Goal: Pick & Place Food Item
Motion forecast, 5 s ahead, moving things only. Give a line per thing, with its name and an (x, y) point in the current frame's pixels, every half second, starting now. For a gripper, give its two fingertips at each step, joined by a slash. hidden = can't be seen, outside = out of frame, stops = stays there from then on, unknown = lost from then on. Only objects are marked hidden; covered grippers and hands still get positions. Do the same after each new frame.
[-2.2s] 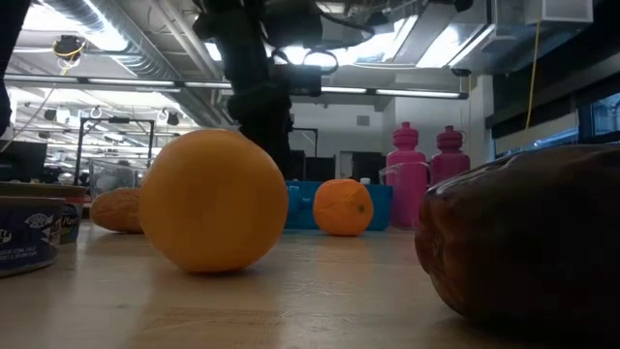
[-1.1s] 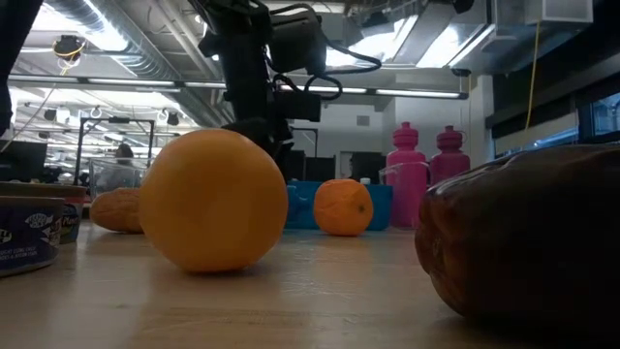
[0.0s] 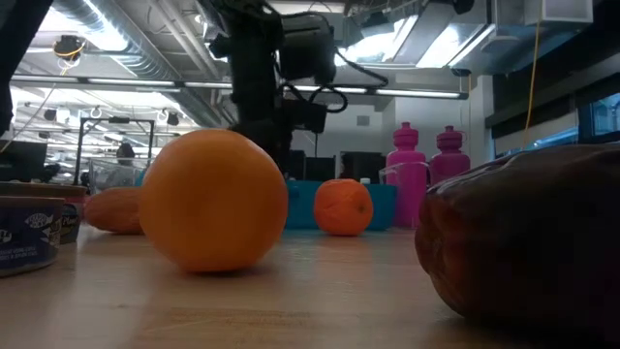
blue water bottle: (208, 192) (273, 112) (304, 8) (367, 1) (385, 0) (388, 0) (388, 0) (387, 0) (384, 0) (380, 0) (380, 4)
robot's left gripper: (278, 201)/(275, 205) (309, 131)/(312, 127) outside outside outside outside outside outside outside outside outside

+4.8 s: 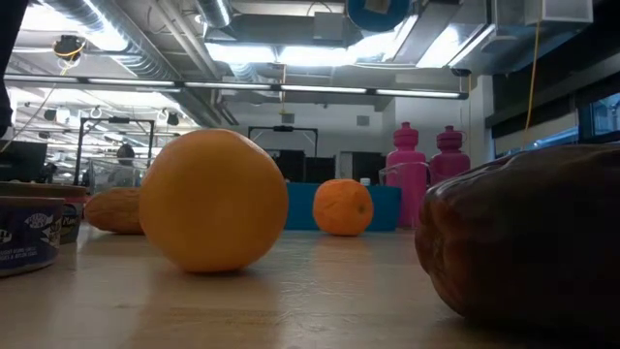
blue water bottle: (379, 1) (382, 8) (387, 6) (467, 29) (506, 52) (522, 87) (502, 129) (487, 160) (487, 171) (487, 176) (486, 176)
robot's right gripper: outside outside outside outside (484, 4)/(486, 9) (497, 39)/(501, 41) (469, 86)/(473, 87) (467, 109)/(471, 110) (470, 125)/(474, 126) (471, 128)/(477, 129) (470, 130)/(478, 131)

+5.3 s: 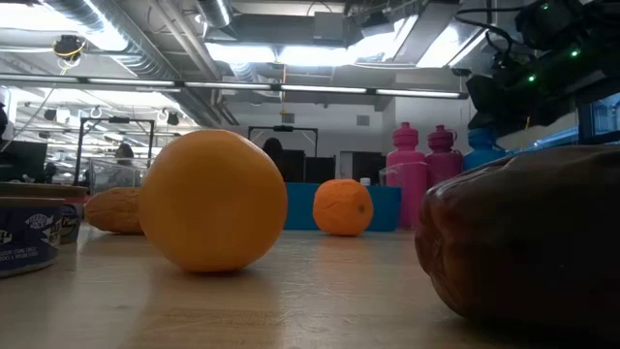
robot's left gripper: outside outside outside outside outside outside outside (245, 10)/outside (243, 4)/outside (244, 6)/outside (242, 10)/outside
robot's right gripper: (468, 130)/(476, 132) (466, 130)/(475, 132) (463, 131)/(480, 134) (465, 130)/(483, 132) (463, 125)/(481, 128) (459, 75)/(477, 81) (482, 20)/(484, 40) (500, 3)/(498, 21) outside/(529, 17) outside/(579, 3) outside

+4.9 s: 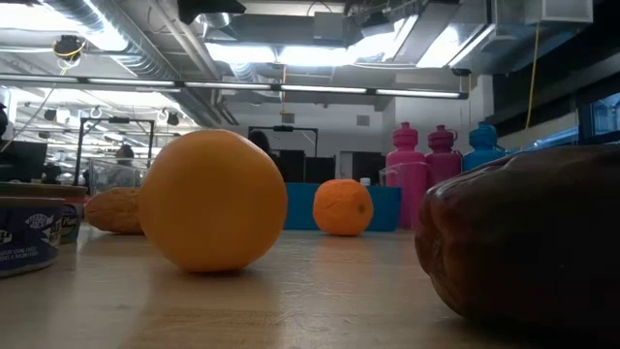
robot's left gripper: (244, 7)/outside (239, 16)/outside (237, 17)/outside (237, 17)/outside (236, 19)/outside (235, 19)/outside (236, 14)/outside outside outside outside outside
robot's right gripper: outside outside outside outside outside outside outside (467, 3)/(486, 37) outside outside outside

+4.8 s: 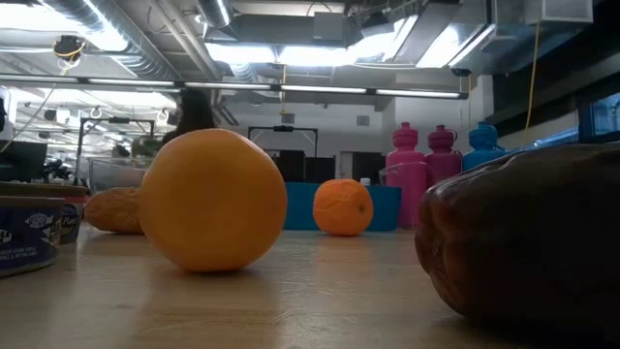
yellow lemon: hidden hidden hidden hidden hidden hidden (308, 118) (290, 177) (288, 189) hidden (285, 195)
robot's left gripper: outside outside outside outside outside outside (302, 119)/(309, 112) (286, 176)/(291, 175) (283, 185)/(288, 185) (277, 187)/(284, 187) (269, 173)/(285, 168)

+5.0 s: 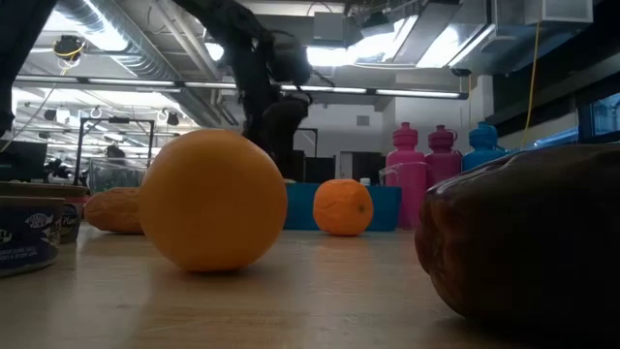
small wrinkled orange: (343, 207) (343, 207) (343, 207) (346, 207) (354, 207) (410, 207) (399, 208) (384, 208) (385, 208) stops
robot's left gripper: (269, 173)/(285, 168) (266, 78)/(282, 59) (251, 8)/outside (235, 7)/outside (234, 10)/outside (234, 12)/outside (233, 14)/outside (230, 21)/outside stops
robot's right gripper: outside (387, 19)/(400, 38) (332, 82)/(351, 98) (321, 152)/(350, 160) (323, 179)/(350, 180) (330, 224)/(359, 222) (339, 145)/(370, 155) (368, 139)/(404, 149) (376, 139)/(390, 159) (378, 148)/(377, 156) (380, 167)/(375, 171)

